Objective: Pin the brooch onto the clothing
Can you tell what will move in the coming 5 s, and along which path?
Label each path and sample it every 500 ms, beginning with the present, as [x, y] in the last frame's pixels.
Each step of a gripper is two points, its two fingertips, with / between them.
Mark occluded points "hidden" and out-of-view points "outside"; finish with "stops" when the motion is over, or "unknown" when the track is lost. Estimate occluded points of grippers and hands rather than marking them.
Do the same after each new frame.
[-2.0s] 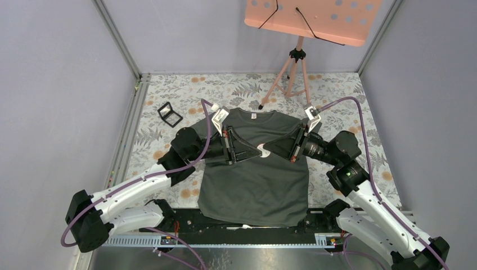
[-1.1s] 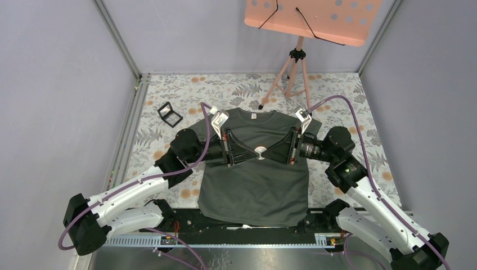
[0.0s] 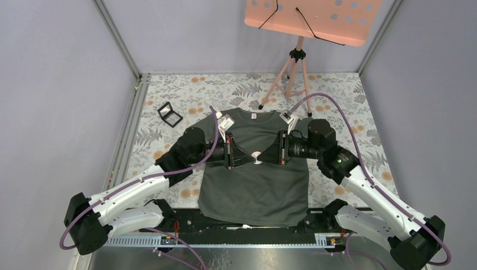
round brooch: [256, 157] [256, 161] [250, 152] [244, 138] [241, 136] [238, 138] [239, 137] [240, 138] [241, 139] [243, 141] [247, 145]
robot's left gripper: [256, 160]/[256, 160] [254, 163]/[254, 163] [248, 155]/[249, 155] [244, 140]/[245, 140] [240, 137]/[240, 137] [238, 140]/[238, 140] [239, 139]/[239, 139] [240, 140]/[241, 140] [241, 141]/[241, 141] [241, 142]/[242, 142] [246, 145]/[246, 145]
robot's right gripper: [258, 157]/[258, 156] [263, 152]/[267, 148] [273, 145]/[283, 143] [275, 147]/[290, 148] [276, 142]/[288, 142] [275, 141]/[285, 141] [279, 141]/[286, 142] [284, 143]/[285, 143] [279, 139]/[286, 139] [279, 140]/[284, 140] [282, 141]/[282, 141]

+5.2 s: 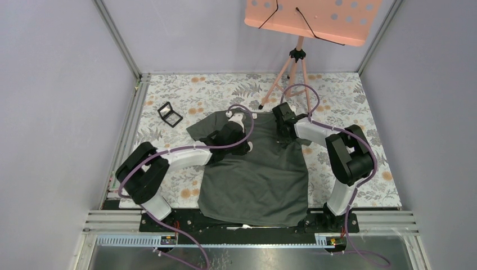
round brooch: [248, 146] [257, 143] [263, 141] [266, 139] stops
robot's left gripper: [249, 148]/[249, 148] [260, 141]/[260, 141] [264, 143]/[264, 143] [267, 141]/[267, 141] stops
robot's right gripper: [282, 142]/[282, 142] [281, 139]/[281, 139] [278, 141]/[278, 141] [275, 138]/[275, 138] [271, 137]/[271, 137] [270, 141]/[270, 141] [270, 140]/[274, 140] [274, 145]/[282, 145] [273, 145]/[280, 145] [274, 147]/[274, 147] [272, 148]/[272, 148]

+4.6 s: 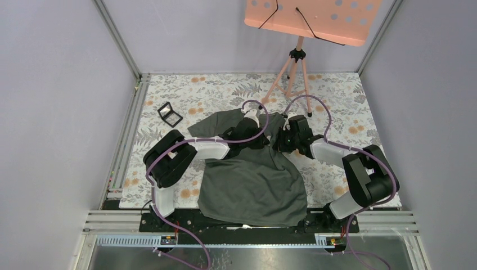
round brooch: [268, 139] [268, 140] [268, 142] [268, 143] [269, 144] [270, 144] [270, 142] [269, 145] [267, 150] stops
robot's left gripper: [269, 142]/[269, 142] [269, 144]/[269, 144] [268, 145]/[269, 145] [269, 146]/[269, 146] [270, 147]/[270, 147] [270, 148]/[270, 149] [271, 145]/[271, 145] [267, 144]/[267, 144] [265, 152]/[266, 153] stops
robot's right gripper: [274, 147]/[274, 147] [271, 148]/[271, 148] [270, 150]/[270, 150] [270, 151]/[270, 151] [271, 152]/[271, 152] [271, 151]/[271, 151] [276, 148]/[285, 148] [275, 152]/[287, 150] [270, 153]/[279, 149] [268, 155]/[276, 151] [267, 156]/[274, 152]

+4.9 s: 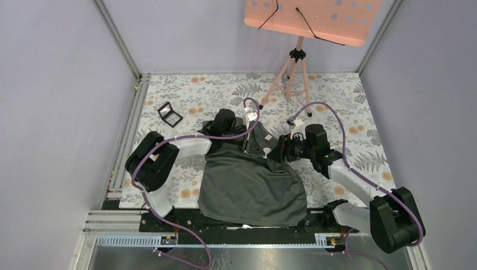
robot's left gripper: [265, 154]/[266, 154] [267, 154]/[267, 154] [265, 157]/[265, 157] [264, 160]/[264, 160] [263, 161]/[263, 161] [263, 160]/[263, 160] [250, 143]/[262, 152] [206, 134]/[225, 132] [198, 128]/[217, 125] [207, 127]/[208, 127] [194, 122]/[194, 122]
robot's right gripper: [267, 156]/[275, 152] [267, 155]/[273, 153] [265, 158]/[269, 157] [264, 161]/[267, 160] [264, 162]/[266, 161] [264, 161]/[268, 160] [280, 148]/[293, 147] [296, 154]/[311, 157] [290, 149]/[301, 151] [289, 144]/[289, 144] [288, 106]/[288, 106]

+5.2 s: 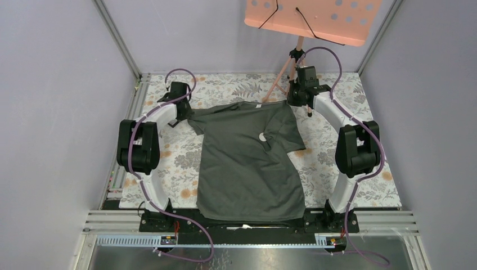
round brooch: [263, 136] [259, 136] [258, 136] [258, 136] [258, 136] [264, 135] [271, 134] [271, 134] [271, 134] [272, 135] [273, 139]
robot's left gripper: [188, 117]/[188, 117] [179, 117]/[188, 113] [187, 116]/[206, 110] [199, 126]/[216, 118] [198, 130]/[213, 120] [196, 130]/[211, 119] [195, 129]/[211, 120] [203, 119]/[222, 113] [200, 127]/[219, 122] [192, 125]/[210, 118] [185, 127]/[204, 121]
robot's right gripper: [288, 103]/[288, 103] [284, 100]/[296, 101] [295, 137]/[308, 139] [294, 144]/[306, 146] [299, 141]/[302, 142] [312, 135]/[312, 135] [313, 129]/[325, 133] [302, 137]/[314, 142] [289, 165]/[299, 168] [291, 173]/[291, 173] [288, 180]/[294, 182]

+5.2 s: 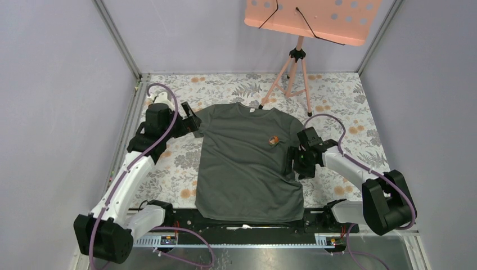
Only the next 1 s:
robot's left gripper: [181, 127]/[200, 120] [155, 129]/[176, 120] [131, 125]/[156, 117]
robot's right gripper: [284, 174]/[298, 178] [300, 141]/[319, 147] [321, 127]/[343, 130]

